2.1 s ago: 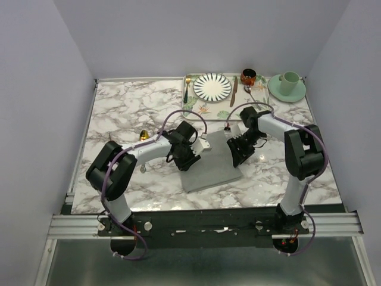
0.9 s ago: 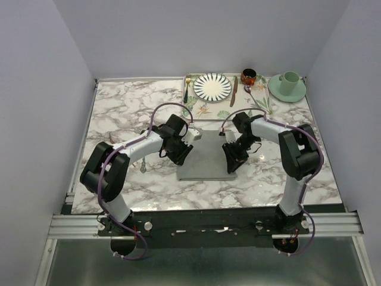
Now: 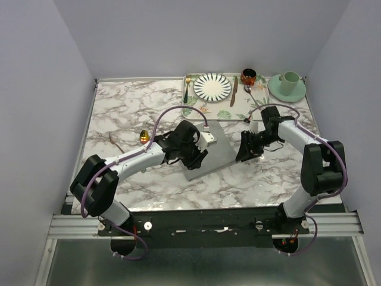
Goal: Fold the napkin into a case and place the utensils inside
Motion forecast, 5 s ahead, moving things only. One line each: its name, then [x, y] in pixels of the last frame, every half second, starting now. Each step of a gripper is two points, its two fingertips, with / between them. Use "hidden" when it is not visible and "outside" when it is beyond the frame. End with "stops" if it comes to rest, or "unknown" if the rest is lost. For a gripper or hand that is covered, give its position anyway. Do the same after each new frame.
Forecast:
robot's left gripper: [197, 162]/[200, 167] [196, 164]/[199, 168] [195, 165]/[198, 169] [195, 165]/[198, 170] [197, 169]/[200, 174] [197, 173]/[198, 177] [195, 176]/[195, 176] [194, 177]/[194, 177] [192, 176]/[194, 181] [185, 142]/[189, 145] [180, 144]/[183, 143]

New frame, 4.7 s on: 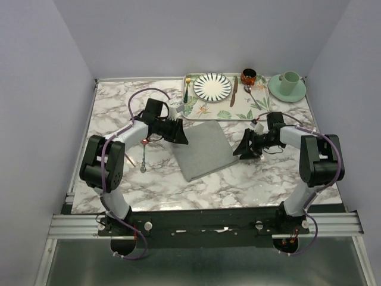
grey cloth napkin: [204, 150] [203, 151] [203, 153] [203, 154] [203, 154] [203, 154] [203, 155] [201, 159] [198, 162] [200, 166] [202, 168]
robot's left gripper: [185, 141]/[189, 142] [180, 144]/[182, 143] [178, 150]/[181, 150] [185, 141]/[187, 142] [184, 147]/[186, 146] [195, 161]/[196, 162] [192, 180]/[194, 180] [200, 183]/[202, 186] [180, 164]/[182, 169] [190, 181]/[191, 186] [179, 150]/[183, 153]
robot's right gripper: [234, 154]/[240, 158] [235, 159]/[237, 160] [238, 156]/[243, 158] [227, 150]/[231, 152] [221, 165]/[225, 167] [221, 163]/[225, 164] [221, 162]/[225, 164] [222, 157]/[227, 158] [228, 167]/[234, 168] [227, 154]/[233, 155] [233, 150]/[239, 150]

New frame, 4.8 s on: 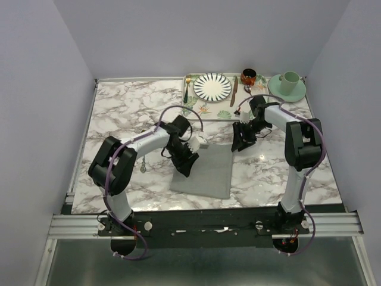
robot's left gripper: [187, 172]/[189, 177] [173, 144]/[178, 147] [171, 143]/[176, 145] [170, 143]/[175, 144] [168, 141]/[173, 142] [164, 141]/[169, 142] [160, 138]/[166, 140] [174, 135]/[176, 143] [181, 135]/[181, 141] [182, 140]/[182, 146] [183, 134]/[183, 140]
robot's right gripper: [232, 150]/[238, 150] [229, 149]/[234, 150] [226, 147]/[232, 150] [229, 147]/[230, 148] [227, 146]/[227, 146] [220, 155]/[220, 155] [225, 181]/[225, 181] [223, 171]/[223, 171] stops

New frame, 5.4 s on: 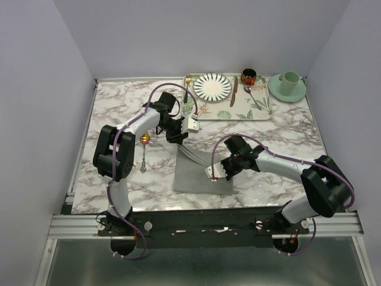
grey cloth napkin: [202, 172] [203, 172] [206, 174] [210, 177] [210, 175] [208, 171] [206, 168] [202, 164] [203, 167] stops
robot's left gripper: [183, 138]/[183, 144] [183, 144]/[183, 145] [182, 154]/[182, 154] [184, 166]/[184, 166] [187, 172]/[187, 172] [188, 175]/[188, 175] [180, 154]/[180, 154] [179, 155]/[179, 155] [179, 156]/[179, 156] [181, 163]/[181, 163] [181, 163]/[181, 163]
robot's right gripper: [224, 169]/[224, 169] [224, 169]/[224, 169] [228, 170]/[228, 170] [234, 169]/[234, 169] [236, 171]/[236, 171] [237, 173]/[237, 173] [230, 160]/[230, 160] [230, 158]/[230, 158] [230, 160]/[230, 160] [232, 163]/[232, 163] [232, 152]/[232, 144]

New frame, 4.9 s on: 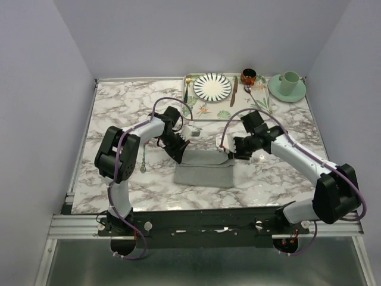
robot's left gripper: [181, 163]/[181, 163] [181, 163]/[181, 163] [181, 163]/[181, 163] [179, 155]/[183, 159] [207, 148]/[213, 149] [200, 154]/[205, 152] [195, 150]/[199, 149] [191, 152]/[193, 151] [219, 152]/[219, 152] [216, 156]/[216, 156] [217, 156]/[217, 156]
robot's right gripper: [234, 158]/[233, 150] [226, 150]/[228, 147] [229, 161]/[231, 160] [231, 165]/[231, 165] [231, 165]/[231, 165] [230, 164]/[230, 164] [230, 164]/[230, 164] [229, 162]/[229, 162] [230, 163]/[230, 163] [231, 165]/[234, 164] [233, 154]/[237, 154]

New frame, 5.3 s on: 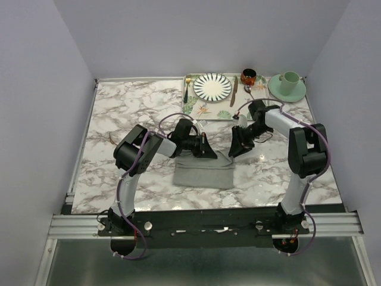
robot's left gripper: [217, 156]/[217, 156] [217, 156]/[217, 156] [217, 156]/[217, 156] [217, 156]/[217, 156] [224, 144]/[224, 144] [228, 155]/[228, 155] [214, 146]/[214, 146] [202, 156]/[206, 161] [201, 179]/[200, 188] [204, 180]/[204, 180] [208, 177]/[208, 177]
robot's right gripper: [229, 155]/[233, 156] [231, 164]/[232, 164] [229, 158]/[231, 158] [232, 167]/[232, 167] [232, 168]/[232, 168] [231, 164]/[231, 164] [232, 162]/[232, 162] stops

